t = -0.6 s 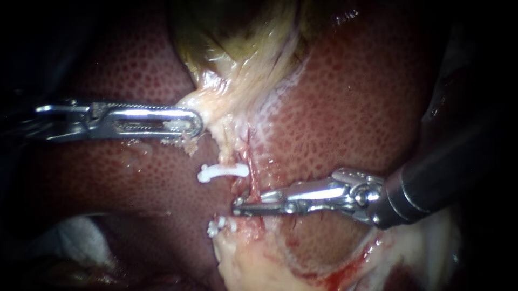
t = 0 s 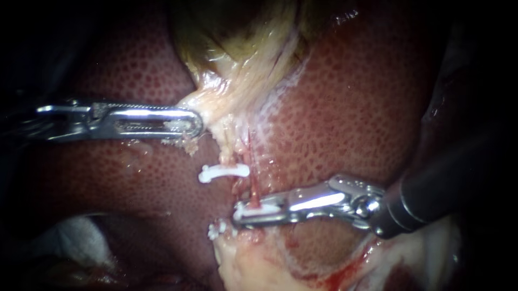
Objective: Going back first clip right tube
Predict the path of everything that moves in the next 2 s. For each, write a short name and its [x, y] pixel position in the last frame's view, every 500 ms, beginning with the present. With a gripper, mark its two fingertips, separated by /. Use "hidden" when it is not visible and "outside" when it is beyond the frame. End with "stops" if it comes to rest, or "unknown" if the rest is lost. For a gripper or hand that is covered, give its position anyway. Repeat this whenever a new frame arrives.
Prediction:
white surgical clip: [223, 172] [224, 172] [227, 172] [235, 172] [247, 171]
green gallbladder with pale neck: [237, 58] [237, 58] [238, 59] [242, 58] [248, 55]
left gripper: [202, 123]/[200, 127] [203, 123]/[201, 127] [205, 125]/[202, 128] [221, 128]/[218, 131] [248, 132]/[245, 135]
right gripper: [234, 220]/[237, 206] [259, 212]/[261, 179] [304, 196]/[300, 153] [318, 188]/[313, 141] [317, 190]/[313, 142]

